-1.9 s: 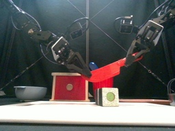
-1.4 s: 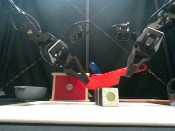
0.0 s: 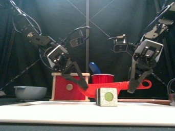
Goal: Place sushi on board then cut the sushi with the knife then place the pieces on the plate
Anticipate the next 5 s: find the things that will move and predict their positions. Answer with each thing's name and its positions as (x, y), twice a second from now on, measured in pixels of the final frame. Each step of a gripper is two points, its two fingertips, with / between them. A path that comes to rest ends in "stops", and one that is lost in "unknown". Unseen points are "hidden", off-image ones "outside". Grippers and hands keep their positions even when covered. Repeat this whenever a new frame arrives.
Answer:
red plastic knife: (113, 88) (113, 92) (112, 94) (111, 90) (110, 76) (110, 78) (110, 82) (113, 89) (113, 92) (112, 87) (110, 71)
left gripper: (86, 89)/(86, 88) (86, 93)/(85, 91) (86, 95)/(85, 93) (86, 91)/(85, 90) (85, 77)/(85, 76) (84, 81)/(83, 80) (84, 85)/(83, 84) (84, 89)/(84, 88) (83, 92)/(82, 91) (82, 87)/(81, 86) (81, 73)/(81, 72)
right gripper: (131, 92)/(129, 91) (131, 96)/(130, 94) (130, 98)/(129, 97) (129, 94)/(127, 92) (127, 80)/(125, 79) (128, 80)/(127, 79) (130, 84)/(128, 83) (133, 94)/(132, 92) (134, 98)/(133, 96) (133, 92)/(132, 90) (131, 75)/(129, 73)

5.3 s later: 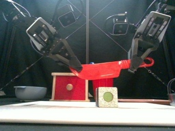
red plastic knife: (110, 69) (110, 75) (111, 77) (112, 76) (112, 74) (112, 80) (113, 86) (114, 92) (115, 89) (116, 82) (112, 63)
left gripper: (81, 71)/(80, 69) (80, 76)/(79, 75) (80, 78)/(80, 76) (81, 78)/(80, 76) (82, 76)/(81, 75) (82, 81)/(81, 79) (81, 86)/(81, 84) (81, 91)/(80, 90) (80, 89)/(80, 87) (81, 80)/(80, 79) (80, 60)/(79, 60)
right gripper: (132, 72)/(130, 70) (133, 79)/(132, 77) (134, 80)/(133, 78) (135, 80)/(133, 78) (135, 77)/(133, 76) (136, 84)/(134, 82) (137, 91)/(135, 89) (139, 97)/(136, 95) (141, 95)/(139, 93) (142, 89)/(139, 86) (136, 68)/(134, 67)

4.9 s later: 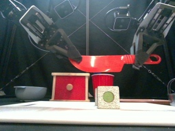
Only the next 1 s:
red plastic knife: (113, 63) (109, 62) (124, 62)
left gripper: (80, 61)/(80, 60) (81, 55)/(79, 59) (77, 45)/(79, 50)
right gripper: (137, 68)/(135, 67) (132, 68)/(130, 66) (141, 66)/(140, 65)

